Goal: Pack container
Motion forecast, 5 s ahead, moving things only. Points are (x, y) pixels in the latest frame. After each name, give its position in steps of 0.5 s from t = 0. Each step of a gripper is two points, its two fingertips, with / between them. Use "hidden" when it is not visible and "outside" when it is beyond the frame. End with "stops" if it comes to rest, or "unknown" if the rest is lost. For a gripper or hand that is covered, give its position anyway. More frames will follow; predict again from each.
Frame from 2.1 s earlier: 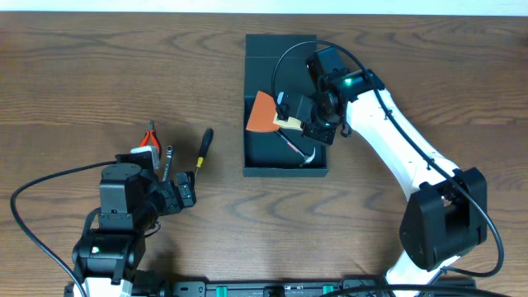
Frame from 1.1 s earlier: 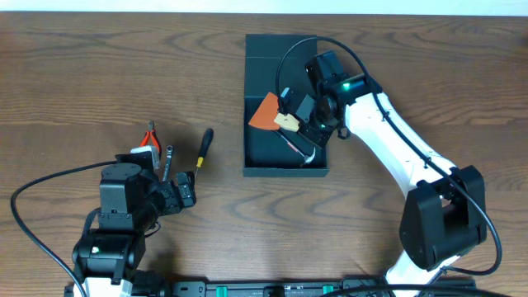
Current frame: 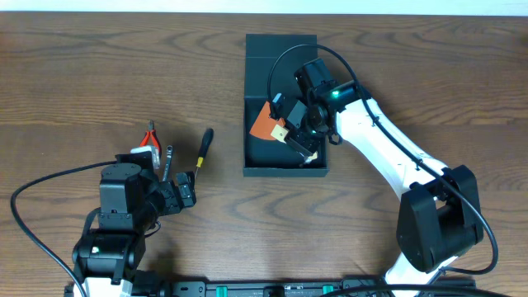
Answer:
black and yellow screwdriver: (203, 154) (203, 154) (203, 154) (203, 154) (203, 154) (203, 154) (203, 154) (202, 154) (199, 154) (197, 158) (218, 130)
left gripper: (188, 175)/(190, 201) (188, 175)/(190, 201) (182, 157)/(185, 183) (194, 119)/(199, 142) (196, 134)/(222, 140) (195, 136)/(220, 142) (195, 139)/(219, 145) (195, 141)/(215, 146) (197, 142)/(209, 145) (196, 146)/(205, 148) (220, 116)/(229, 120)
right gripper: (288, 146)/(295, 139) (280, 122)/(302, 116) (369, 73)/(370, 48) (376, 75)/(378, 51) (376, 77)/(378, 54) (376, 80)/(377, 58) stops

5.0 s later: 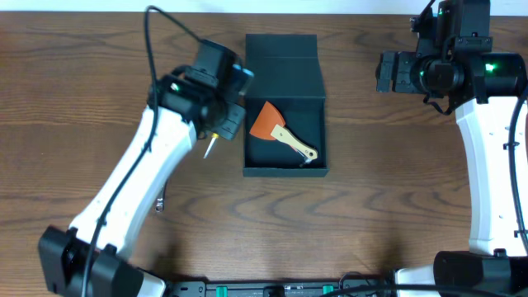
black and yellow screwdriver: (218, 130) hidden hidden hidden hidden (283, 162) stops
left gripper: (220, 116)/(229, 120) (276, 144)/(280, 153) (286, 152)/(287, 161) (290, 156)/(290, 165) (240, 137)/(252, 150) (186, 126)/(210, 140) (174, 147)/(200, 156) (162, 169)/(190, 173) (156, 180)/(185, 182) (155, 181)/(184, 182) (159, 181)/(177, 182)

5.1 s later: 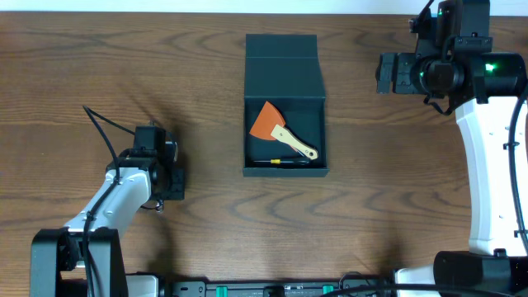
silver wrench: (164, 179) (166, 180) (171, 176) (210, 146) (268, 131) (292, 134) hidden (280, 155) stops
left gripper: (160, 181)/(175, 182) (163, 181)/(172, 182) (168, 176)/(174, 176) (203, 150)/(209, 153) (254, 134)/(259, 141) (274, 140)/(278, 147) (271, 155)/(276, 161) (238, 147)/(254, 158) (155, 123)/(185, 124) (143, 135)/(179, 131) (142, 138)/(178, 133)

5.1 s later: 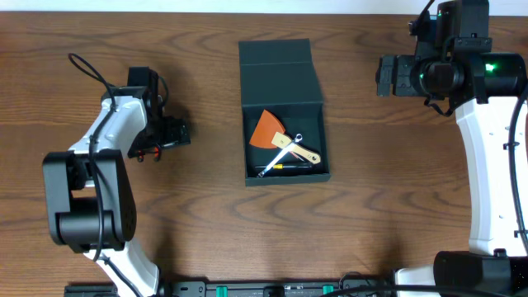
red-handled pliers: (149, 143) (149, 143) (151, 143) (153, 144) (153, 144) (153, 144) (154, 144) hidden hidden (292, 130) (290, 144)
left gripper: (142, 139)/(178, 133) (141, 143)/(176, 135) (144, 145)/(166, 140) (147, 147)/(162, 142) (148, 147)/(162, 143) (148, 147)/(162, 143) (149, 147)/(163, 143) (172, 132)/(187, 132) (231, 150)/(242, 158) (265, 152)/(269, 166) (271, 154)/(273, 168)

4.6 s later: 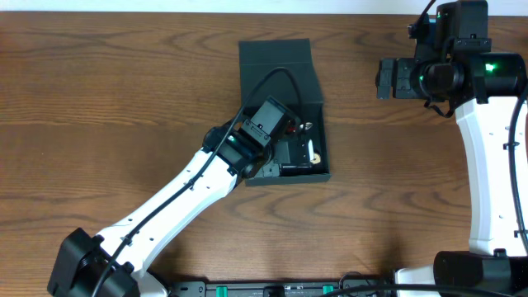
red-handled pliers: (292, 130) (290, 147) (288, 163) stops
left gripper: (269, 151)/(271, 166) (271, 155)/(274, 169) (273, 159)/(276, 172) (225, 122)/(239, 138) (208, 101)/(208, 107) (220, 80)/(220, 85) (225, 79)/(225, 82) (229, 79)/(229, 82) (232, 81)/(232, 84) (234, 83)/(234, 87) (236, 86)/(236, 89)
right gripper: (377, 90)/(379, 68) (377, 91)/(379, 68) (377, 92)/(379, 69) (389, 78)/(391, 55) (363, 50)/(363, 45) (364, 54)/(364, 50) (356, 65)/(356, 62) (344, 84)/(344, 81) (339, 87)/(339, 83) (336, 85)/(336, 81) (332, 83)/(332, 79)

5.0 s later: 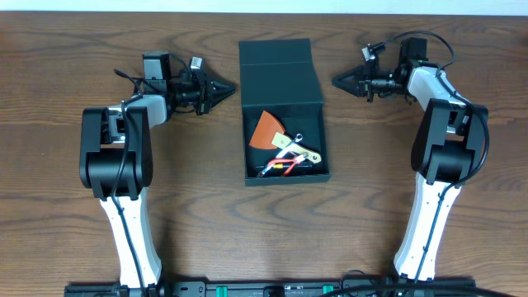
right gripper: (332, 83)/(332, 79) (325, 78)/(325, 75) (322, 83)/(322, 79) (321, 87)/(321, 83) (320, 90)/(320, 86) (319, 88)/(319, 85) (317, 83)/(317, 79) (314, 77)/(314, 74) (314, 76)/(314, 73) (315, 80)/(315, 76) (314, 85)/(314, 82)

